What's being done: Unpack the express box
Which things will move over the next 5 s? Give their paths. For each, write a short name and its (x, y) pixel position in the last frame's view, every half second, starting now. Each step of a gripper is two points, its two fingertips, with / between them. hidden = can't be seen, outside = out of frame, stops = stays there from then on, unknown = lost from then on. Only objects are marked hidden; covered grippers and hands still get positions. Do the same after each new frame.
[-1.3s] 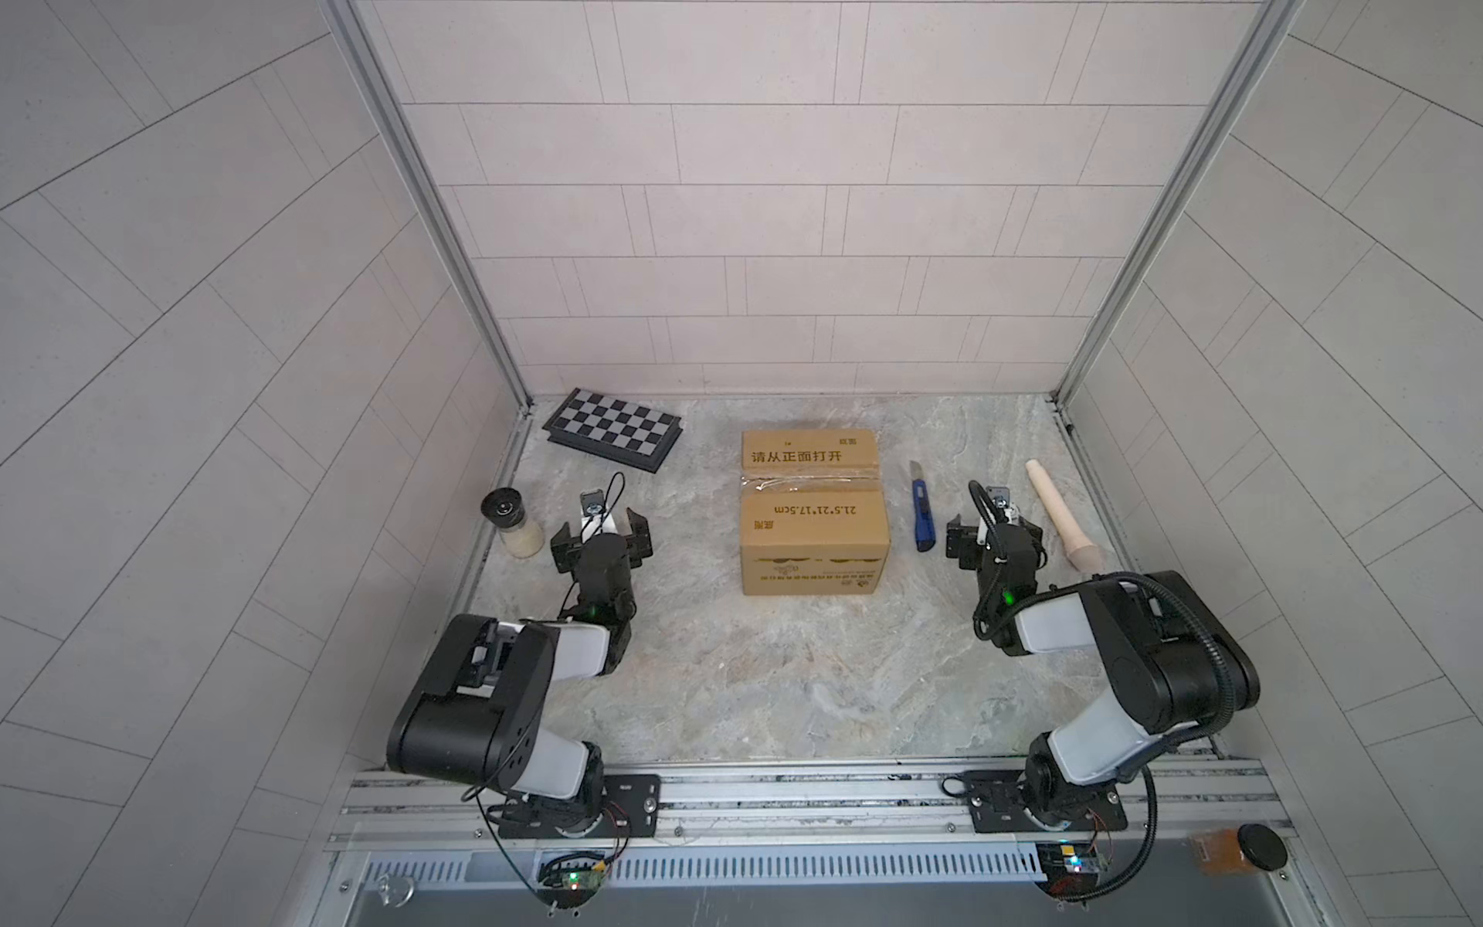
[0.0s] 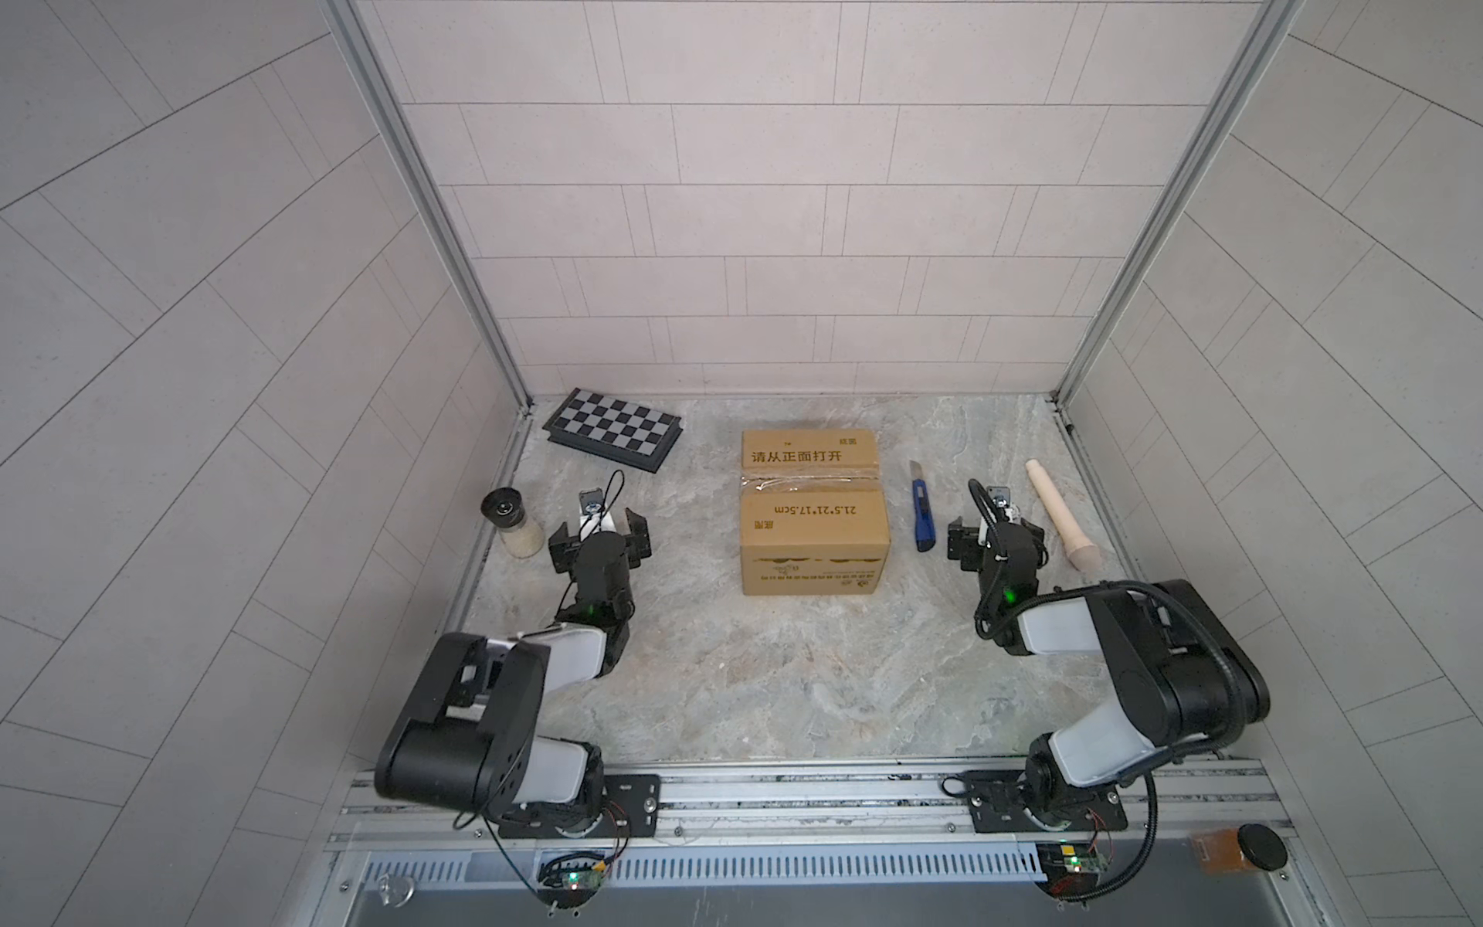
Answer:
blue utility knife: (922, 508) (922, 508) (922, 508) (922, 508) (921, 508) (921, 511) (926, 514) (931, 514) (930, 514) (925, 513) (945, 482)
left gripper: (563, 526)/(635, 512) (584, 511)/(626, 509) (605, 495)/(616, 506) (626, 480)/(607, 503) (626, 477)/(607, 501) (645, 465)/(628, 486) (689, 446)/(669, 458) (723, 433)/(696, 436) (707, 435)/(682, 442) stops
right gripper: (955, 519)/(1022, 519) (938, 518)/(993, 519) (922, 518)/(965, 519) (906, 517)/(936, 519) (908, 513)/(929, 516) (926, 499)/(943, 502) (936, 489)/(955, 492) (921, 504)/(945, 506) (910, 515)/(939, 518) (911, 515)/(934, 518) (934, 494)/(954, 496)

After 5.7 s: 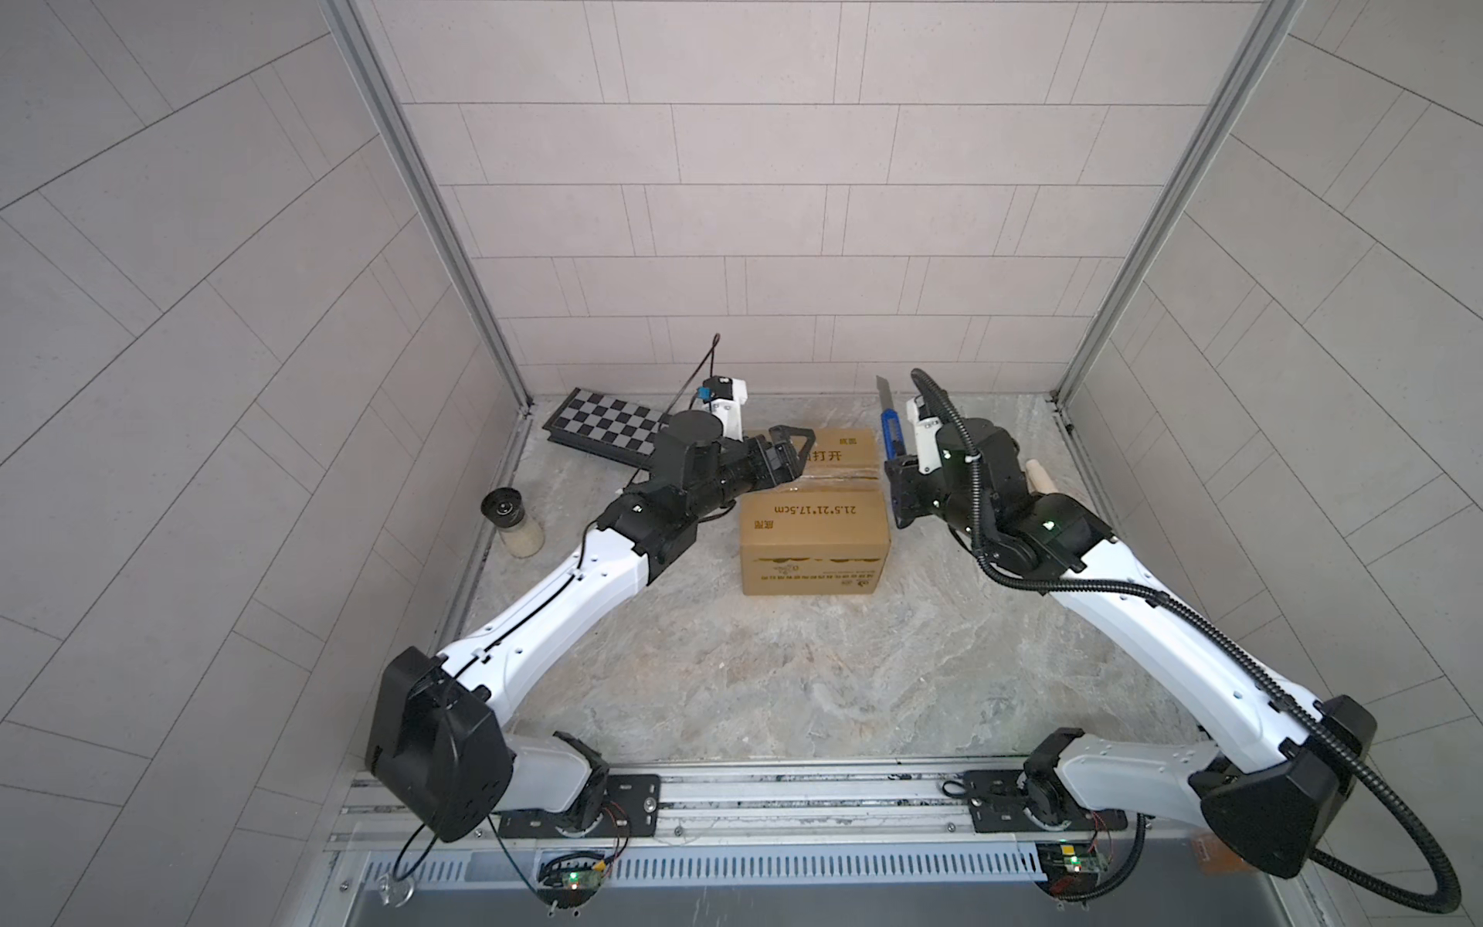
blue utility knife: (894, 454) (839, 461) (820, 463) (815, 465) (810, 463) (794, 432) (790, 424) (790, 423) (787, 418) stops
left gripper: (813, 433)/(781, 429) (832, 436)/(802, 422) (832, 433)/(802, 424) (825, 432)/(800, 427) (811, 421)/(791, 418) (792, 388)/(773, 383) (788, 382)/(769, 378) (787, 379)/(768, 377) (782, 375)/(764, 374) stops
right gripper: (887, 475)/(908, 475) (837, 482)/(857, 477) (818, 482)/(839, 475) (811, 482)/(837, 471) (830, 468)/(864, 454) (821, 457)/(841, 444) (802, 451)/(828, 438) (794, 448)/(822, 437) (791, 441)/(817, 431) stops

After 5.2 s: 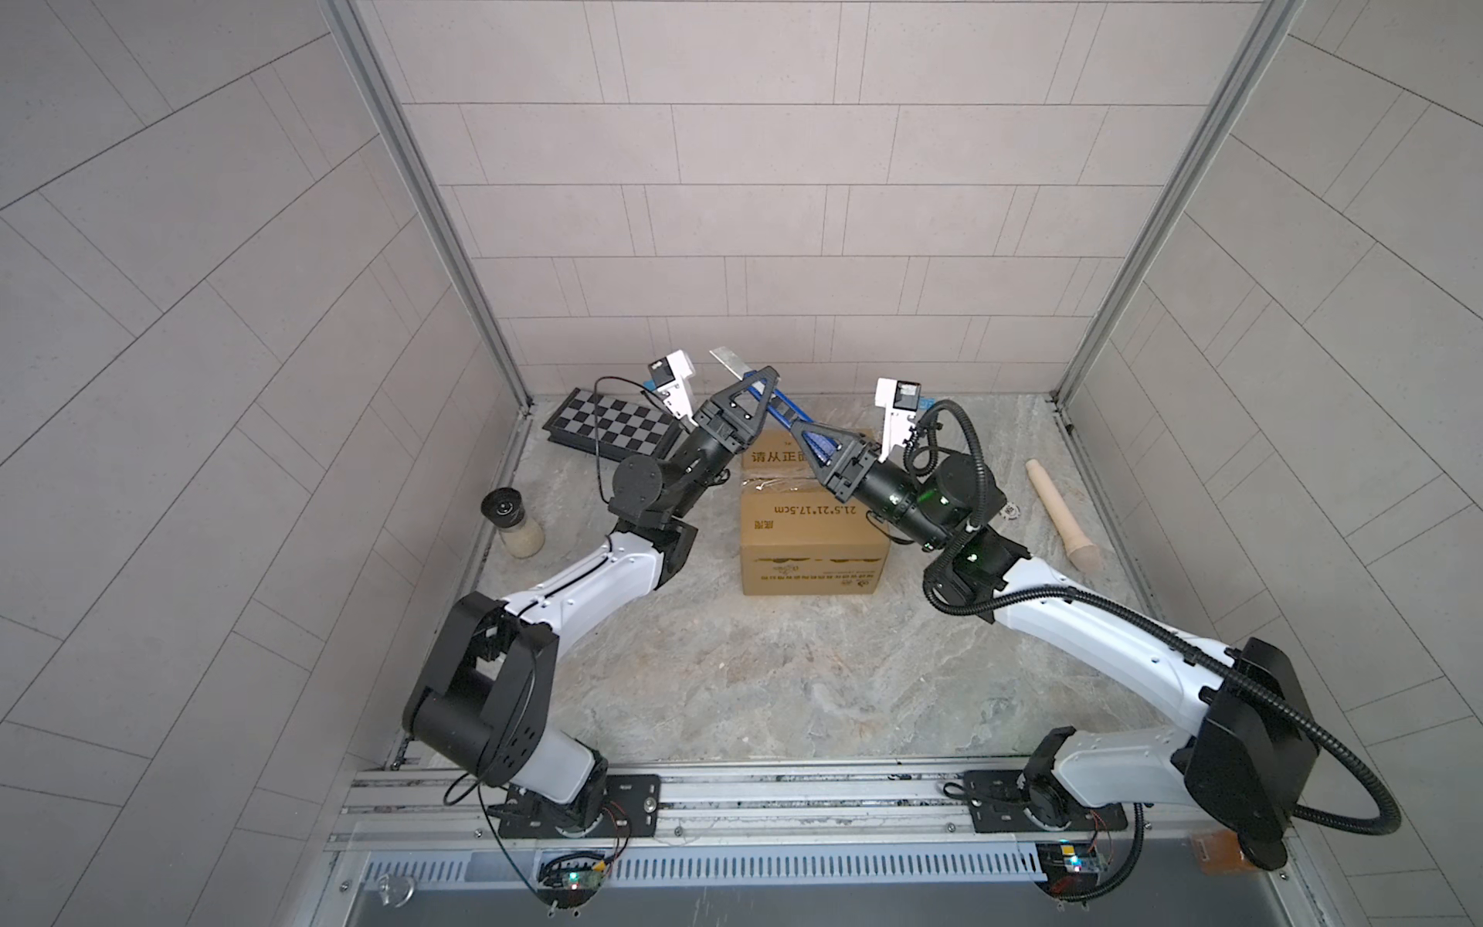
blue utility knife: (783, 413) (785, 414) (869, 380) (912, 370) (877, 402) (868, 413) (865, 409) (863, 412) (870, 444) (896, 471) (909, 484)
left gripper: (776, 371)/(758, 371) (776, 373)/(761, 369) (762, 415)/(750, 411) (766, 492)/(755, 488) (786, 550)/(773, 548) (782, 541)/(768, 538) (784, 549)/(770, 546) (789, 552)/(775, 547) (796, 523)/(781, 519) (773, 473)/(757, 469) (782, 468)/(766, 463)
right gripper: (795, 433)/(811, 424) (795, 433)/(809, 426) (876, 395)/(888, 385) (916, 379)/(925, 368) (881, 407)/(886, 394) (875, 418)/(880, 404) (871, 414)/(878, 401) (870, 417)/(876, 405) (878, 449)/(883, 435) (901, 479)/(908, 465) (913, 493)/(920, 479)

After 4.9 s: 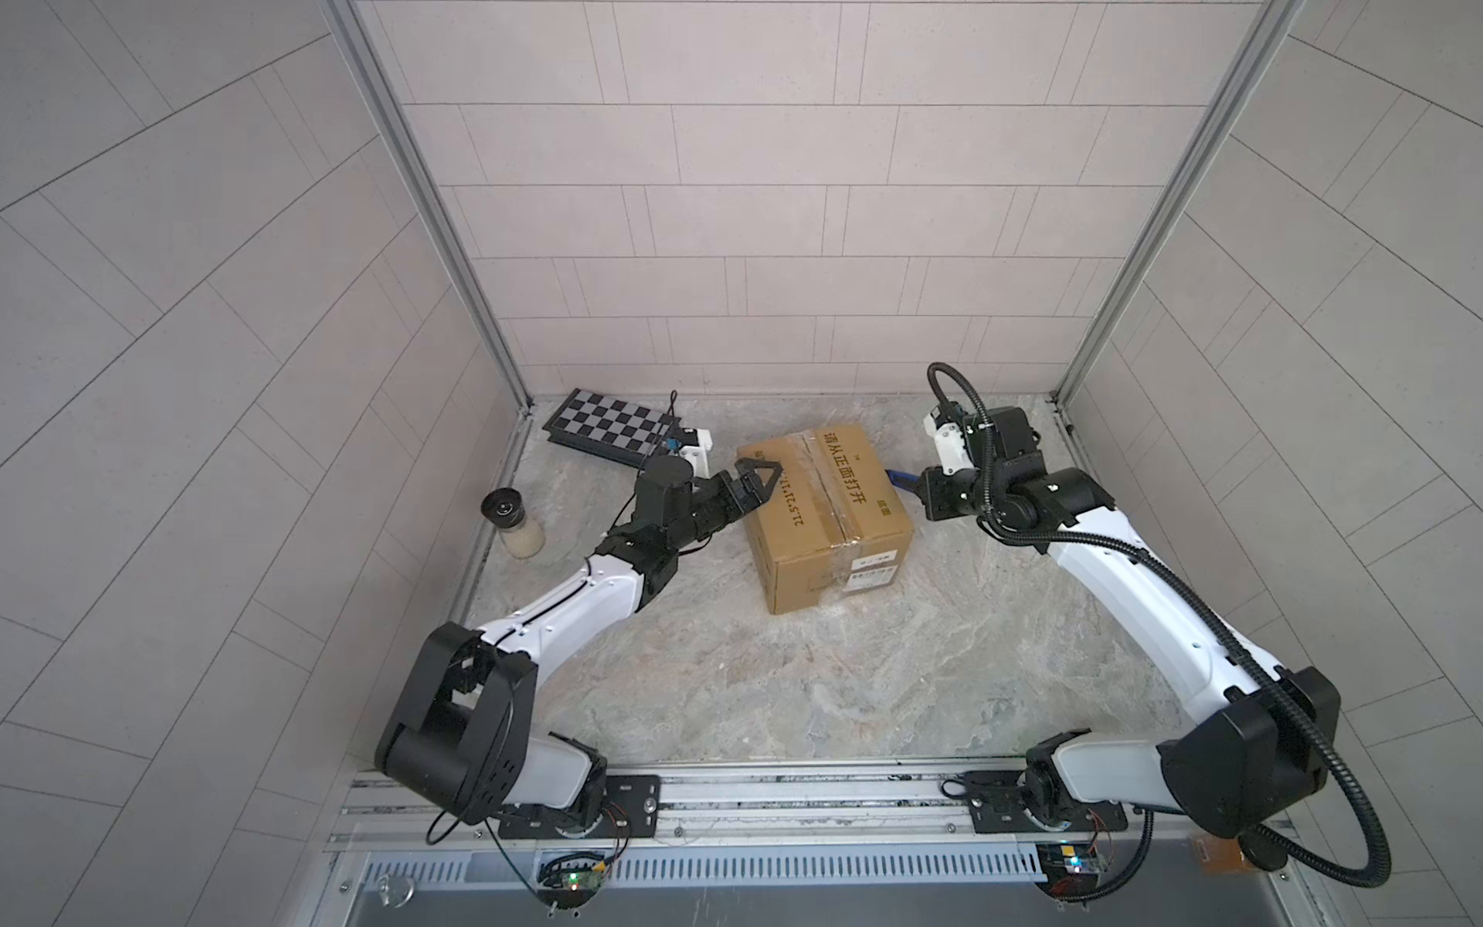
blue utility knife: (913, 484) (891, 480) (870, 476) (852, 474) (849, 478) (846, 483) (842, 486) (838, 480) stops
left gripper: (781, 466)/(765, 461) (788, 477)/(772, 469) (794, 487)/(780, 478) (799, 496)/(785, 485) (799, 497)/(785, 485) (798, 498)/(784, 486) (795, 496)/(781, 485) (782, 487)/(768, 476) stops
right gripper: (918, 494)/(925, 480) (895, 489)/(903, 476) (873, 485)/(881, 473) (854, 483)/(864, 471) (850, 487)/(860, 475) (845, 491)/(856, 479) (840, 493)/(852, 481) (837, 488)/(849, 476) stops

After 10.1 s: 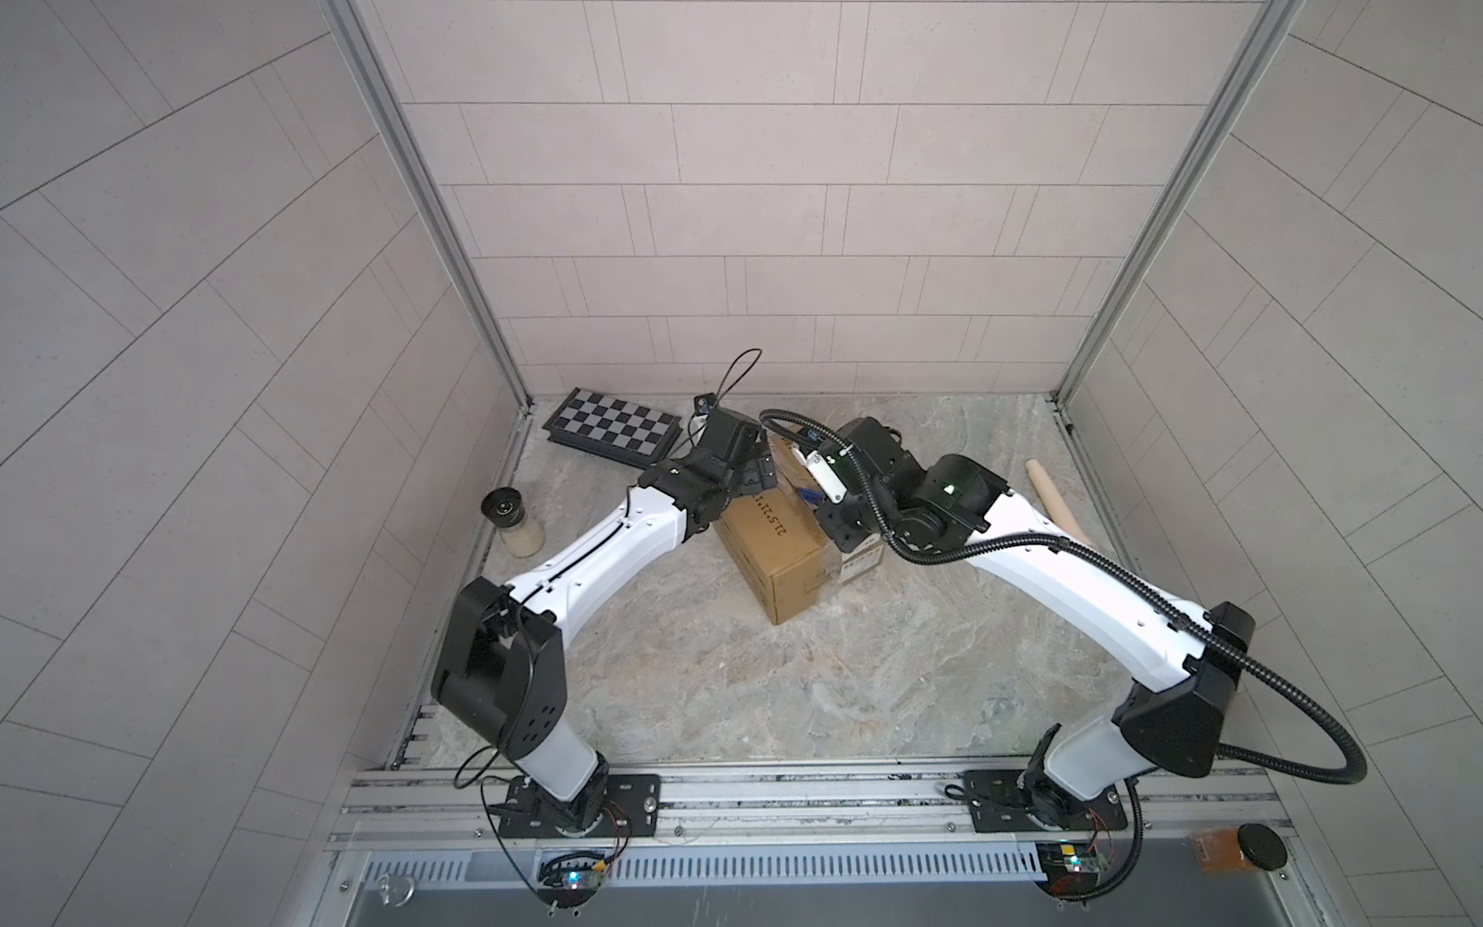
blue utility knife: (816, 498) (816, 496) (819, 497) (830, 499) (838, 501) (833, 502) (843, 510) (851, 518) (858, 524) (857, 524) (843, 512)
right gripper: (816, 505)/(827, 494) (813, 503)/(825, 491) (818, 504)/(829, 492) (831, 507)/(841, 496) (839, 510)/(849, 498) (831, 512)/(843, 500) (844, 520)/(854, 508) (854, 527)/(863, 515) (860, 534)/(870, 522) (858, 534)/(868, 522) (843, 524)/(855, 512)

